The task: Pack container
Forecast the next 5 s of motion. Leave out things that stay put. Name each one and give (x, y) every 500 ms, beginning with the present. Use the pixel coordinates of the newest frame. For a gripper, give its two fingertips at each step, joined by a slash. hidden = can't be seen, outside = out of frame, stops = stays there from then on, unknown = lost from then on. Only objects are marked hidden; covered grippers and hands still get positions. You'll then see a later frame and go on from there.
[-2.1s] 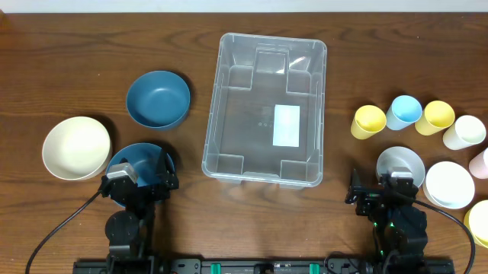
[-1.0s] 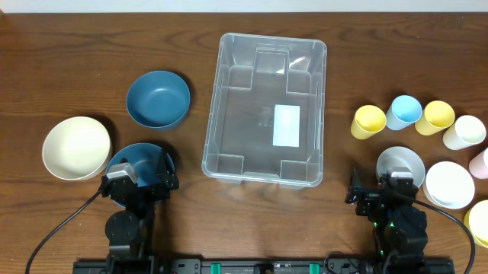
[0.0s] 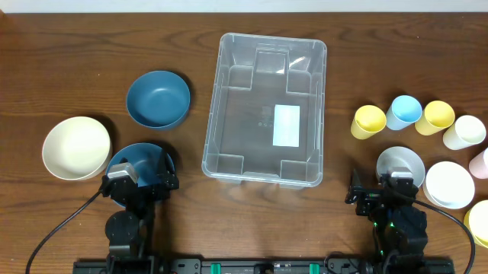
large cream bowl: (77, 148) (77, 148) (77, 148) (77, 148) (77, 148) (76, 154) (74, 155) (72, 125) (172, 67) (214, 62) (236, 74)
left gripper: (122, 159)/(162, 150) (114, 155)/(156, 151) (79, 125)/(124, 126) (81, 129)/(114, 133) (82, 132)/(104, 139) (84, 136)/(97, 142) (85, 134)/(91, 136) (81, 106)/(88, 108) (185, 79)/(189, 81) (226, 81)/(231, 84) (246, 91)/(251, 95)

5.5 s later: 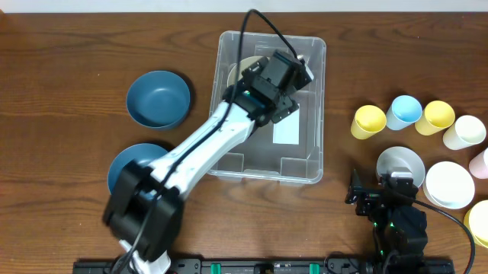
large blue bowl: (142, 177) (142, 177) (142, 177) (141, 177) (137, 180) (136, 170) (161, 87) (234, 58) (257, 74) (260, 83) (260, 83)
left gripper: (265, 100)/(271, 105) (195, 96)/(221, 114) (139, 111)/(160, 114) (153, 157)/(175, 149) (158, 164)/(164, 162) (158, 156)/(164, 155) (181, 100)/(186, 102) (246, 83)/(250, 86) (254, 89)/(264, 95) (213, 84)/(235, 93) (127, 97)/(151, 98)

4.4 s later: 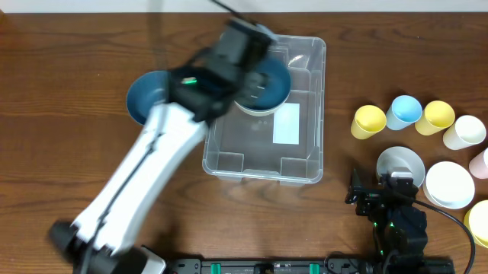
large blue bowl: (158, 100) (158, 100) (158, 100) (163, 110) (181, 62) (258, 68) (259, 81) stops
left gripper: (235, 82)/(256, 93) (127, 93)/(151, 94) (127, 114)/(150, 114) (133, 113)/(140, 113) (149, 70)/(156, 70) (226, 67)/(233, 68) (230, 78)/(244, 80) (149, 55)/(153, 85) (122, 65)/(132, 98) (117, 67)/(127, 100) (117, 67)/(127, 100)
right gripper: (355, 170)/(398, 171) (355, 170)/(398, 171) (355, 170)/(398, 171) (355, 170)/(398, 171) (355, 170)/(398, 171) (355, 170)/(398, 171) (355, 170)/(398, 171) (355, 170)/(398, 171) (354, 169)/(397, 171) (340, 171)/(380, 172) (366, 175)/(384, 159)

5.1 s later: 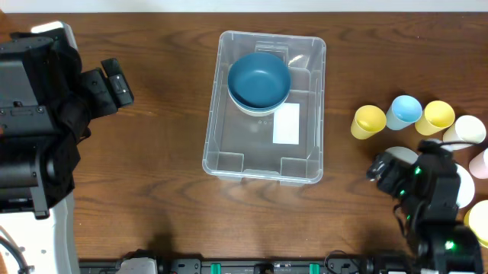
small yellow bowl: (486, 224) hidden (486, 224) (486, 224) (486, 224) (486, 224) (486, 227) (486, 230) (486, 196) (425, 110) (284, 85)
right gripper: (371, 175)/(386, 157) (434, 177)/(455, 168) outside outside outside outside outside outside outside outside (300, 89)/(305, 91)

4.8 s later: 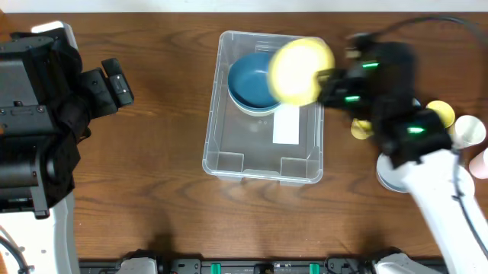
small yellow bowl: (301, 72) (251, 112) (246, 128) (242, 140) stops
small white bowl: (449, 185) (449, 185) (449, 185) (449, 185) (449, 185) (449, 186) (448, 188) (454, 180) (411, 141) (315, 110) (256, 108)
right gripper: (318, 77)/(323, 81) (264, 112)/(270, 113) (259, 119)/(266, 119) (282, 124)/(290, 123) (416, 121)/(430, 116) (443, 148)/(454, 147) (443, 182)/(449, 188) (449, 190)/(453, 199) (412, 157)/(417, 164) (326, 120)/(332, 124) (269, 108)/(276, 109)

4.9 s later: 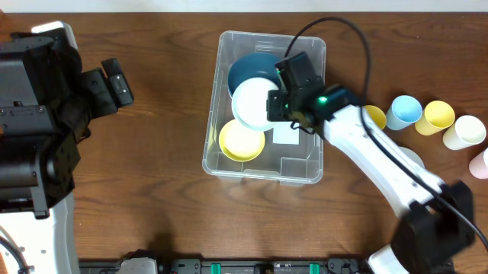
small white bowl: (258, 104) (248, 125) (241, 141) stops
small grey bowl: (400, 170) (400, 170) (400, 170) (400, 170) (400, 170) (400, 170) (400, 170) (400, 170) (399, 167) (402, 154) (352, 145)
right gripper: (270, 106)/(277, 107) (264, 116)/(271, 118) (269, 116)/(277, 117) (258, 123)/(266, 127) (233, 144)/(240, 150) (314, 129)/(321, 134) (412, 127)/(422, 132) (420, 157)/(434, 166) (405, 170)/(413, 179) (406, 167)/(411, 173) (360, 155)/(366, 159)

